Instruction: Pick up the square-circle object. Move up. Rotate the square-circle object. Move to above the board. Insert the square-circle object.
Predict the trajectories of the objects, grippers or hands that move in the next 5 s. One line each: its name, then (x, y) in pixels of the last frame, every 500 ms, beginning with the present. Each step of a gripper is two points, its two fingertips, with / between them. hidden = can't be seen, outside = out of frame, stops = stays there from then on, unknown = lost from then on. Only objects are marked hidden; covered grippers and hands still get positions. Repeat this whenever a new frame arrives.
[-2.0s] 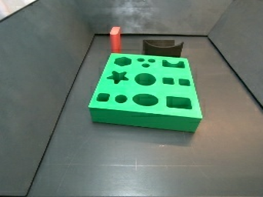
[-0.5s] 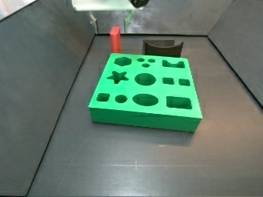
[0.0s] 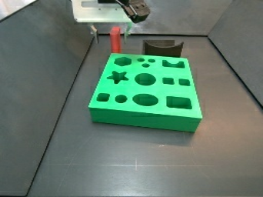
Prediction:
red square-circle peg: (116, 42) (113, 42) (112, 42) (112, 34) (113, 26) (113, 16) (114, 3) (113, 7) (114, 25) (115, 37) (116, 42)
gripper: (125, 43)/(100, 43) (119, 44)/(108, 44) (118, 43)/(107, 43) (119, 42)/(108, 42) (118, 28)/(107, 28) (121, 11)/(109, 12) outside (121, 2)/(108, 2) (122, 23)/(110, 22) (122, 39)/(111, 39) (130, 42)/(105, 42)

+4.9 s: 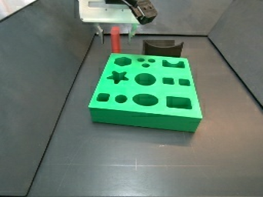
red square-circle peg: (116, 42) (116, 42) (116, 42) (116, 42) (116, 42) (116, 42) (116, 42) (116, 42) (116, 42) (118, 35) (119, 19)
gripper: (129, 44)/(105, 44) (130, 29)/(104, 29) (129, 20)/(103, 19) (128, 21)/(105, 17) (125, 22)/(108, 16) (120, 23)/(112, 15) (116, 24)/(116, 15) (115, 32)/(116, 23) (116, 49)/(117, 38) (118, 40)/(118, 35) (120, 19)/(120, 15)

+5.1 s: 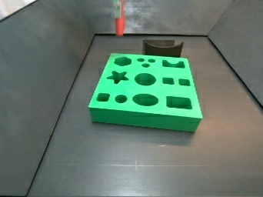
red square-circle peg: (119, 15) (120, 4) hidden hidden hidden hidden hidden hidden (115, 18) (111, 43) (110, 60)
gripper: (120, 16)/(120, 12) outside outside outside outside outside outside outside (134, 13)/(111, 11) (122, 50)/(102, 49) (125, 71)/(106, 69)

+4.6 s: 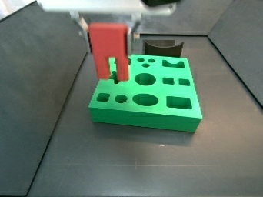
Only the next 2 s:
red square-circle peg: (110, 50) (110, 62) (111, 74) (110, 87) (109, 94)
gripper: (123, 55)/(103, 54) (123, 73)/(105, 71) (122, 80)/(104, 78) (121, 91)/(104, 89) (119, 99)/(102, 97)

